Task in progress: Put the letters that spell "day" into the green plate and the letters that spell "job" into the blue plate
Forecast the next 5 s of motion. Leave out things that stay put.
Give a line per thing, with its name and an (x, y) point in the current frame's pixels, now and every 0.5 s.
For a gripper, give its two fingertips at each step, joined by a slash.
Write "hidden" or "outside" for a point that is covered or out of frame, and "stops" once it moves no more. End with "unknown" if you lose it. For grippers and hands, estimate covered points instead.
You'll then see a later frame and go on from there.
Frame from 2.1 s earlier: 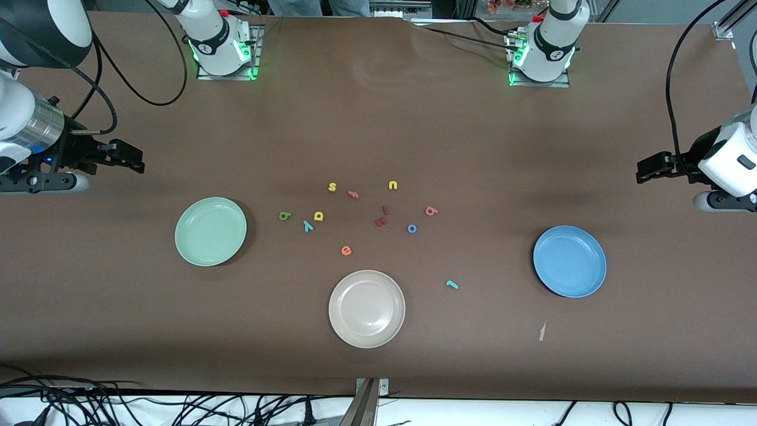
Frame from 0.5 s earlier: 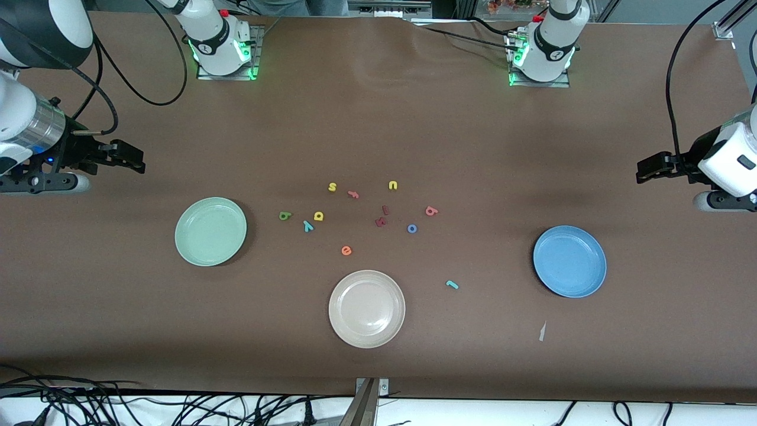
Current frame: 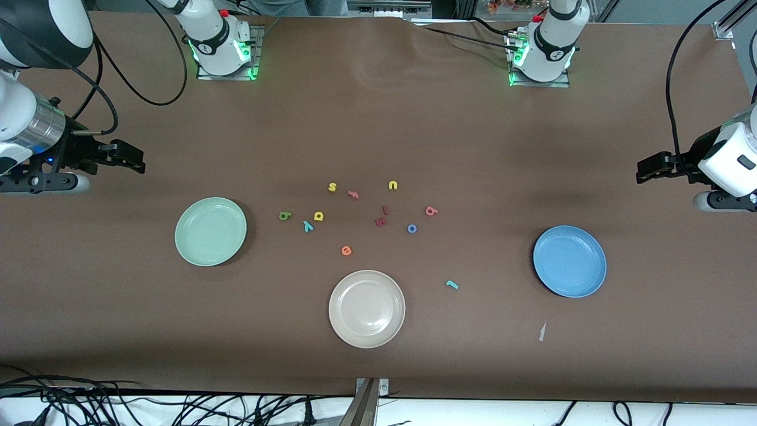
robot's left gripper: (640, 178)/(688, 178) (640, 178)/(687, 178) (636, 178)/(683, 178) (619, 178)/(666, 177) (615, 177)/(663, 175) (607, 175)/(655, 174) (602, 174)/(649, 174) stops
robot's right gripper: (98, 171)/(142, 169) (98, 171)/(142, 169) (98, 171)/(142, 169) (99, 170)/(142, 168) (106, 171)/(148, 169) (129, 182)/(171, 180) (152, 192)/(191, 191) (170, 197)/(208, 199) (199, 212)/(233, 212) (230, 213)/(263, 213) (254, 215)/(285, 218)

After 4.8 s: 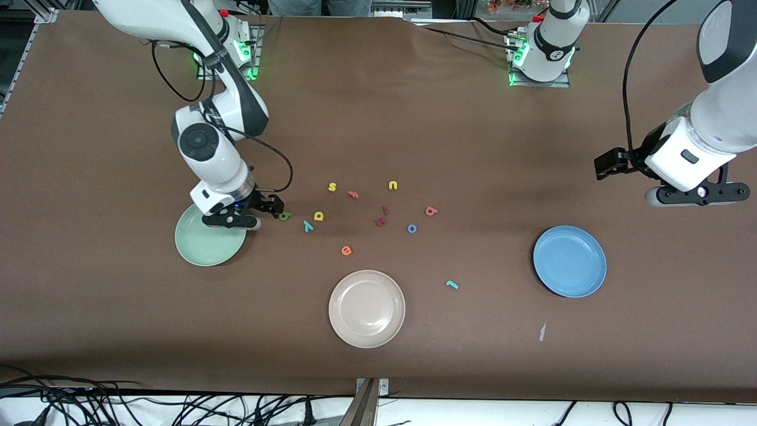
robot's left gripper: (599, 175)/(646, 173) (599, 175)/(646, 173) (599, 175)/(647, 173) (596, 174)/(643, 172) (595, 174)/(642, 172) (594, 174)/(641, 172) (590, 173)/(637, 171) (586, 173)/(634, 170) (587, 173)/(634, 170) (583, 173)/(630, 170) (581, 172)/(628, 169)
robot's right gripper: (244, 212)/(276, 215) (265, 216)/(294, 219) (269, 216)/(295, 219) (274, 213)/(299, 215) (276, 214)/(298, 215) (279, 216)/(295, 217) (281, 217)/(293, 217) (267, 219)/(279, 219) (212, 225)/(225, 224) (201, 223)/(229, 221) (232, 222)/(260, 221)

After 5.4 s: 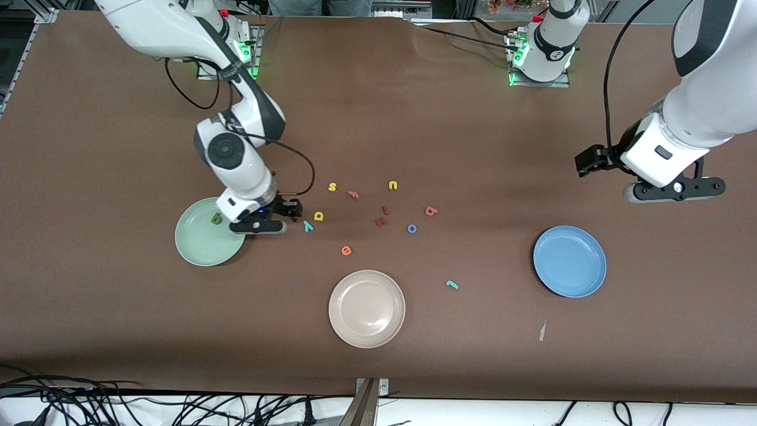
robot's left gripper: (582, 172)/(629, 169) (586, 177)/(633, 173) (610, 185)/(655, 182) (618, 185)/(663, 184) (632, 187)/(677, 185) (665, 196)/(705, 189) (675, 202)/(715, 194) (668, 206)/(708, 198) (665, 207)/(705, 200) (663, 209)/(704, 202) (665, 215)/(705, 206)
robot's right gripper: (268, 218)/(295, 218) (285, 222)/(310, 221) (293, 222)/(317, 221) (294, 224)/(316, 223) (294, 229)/(317, 229) (294, 229)/(315, 229) (297, 228)/(317, 228) (300, 229)/(315, 228) (303, 229)/(314, 228) (305, 229)/(313, 228) (292, 232)/(301, 232)

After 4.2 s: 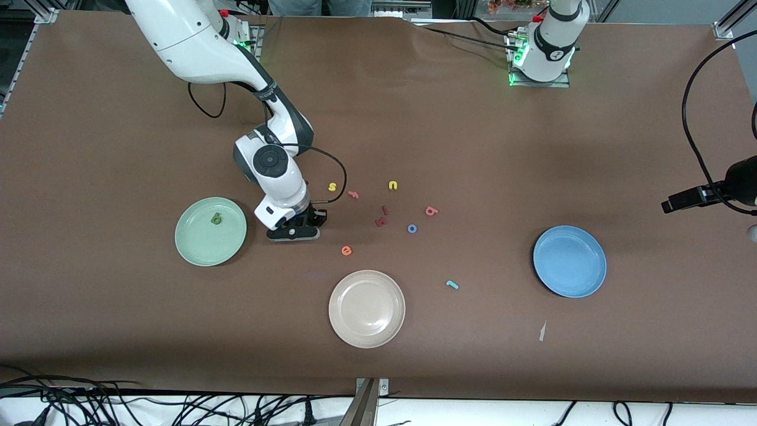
robot's left gripper: (665, 208)/(705, 200) (665, 213)/(705, 205) (665, 215)/(704, 207) (621, 228)/(659, 220) (534, 253)/(567, 239) (466, 240)/(493, 223) (429, 220)/(450, 200) (428, 224)/(444, 202) (427, 226)/(440, 207) (424, 224)/(436, 206) (422, 221)/(432, 205)
robot's right gripper: (304, 229)/(313, 228) (304, 229)/(313, 228) (278, 234)/(287, 233) (215, 237)/(224, 235) (196, 226)/(221, 222) (236, 218)/(260, 217) (287, 212)/(311, 214) (303, 216)/(326, 219) (309, 220)/(325, 222) (311, 223)/(320, 224) (276, 230)/(286, 230)

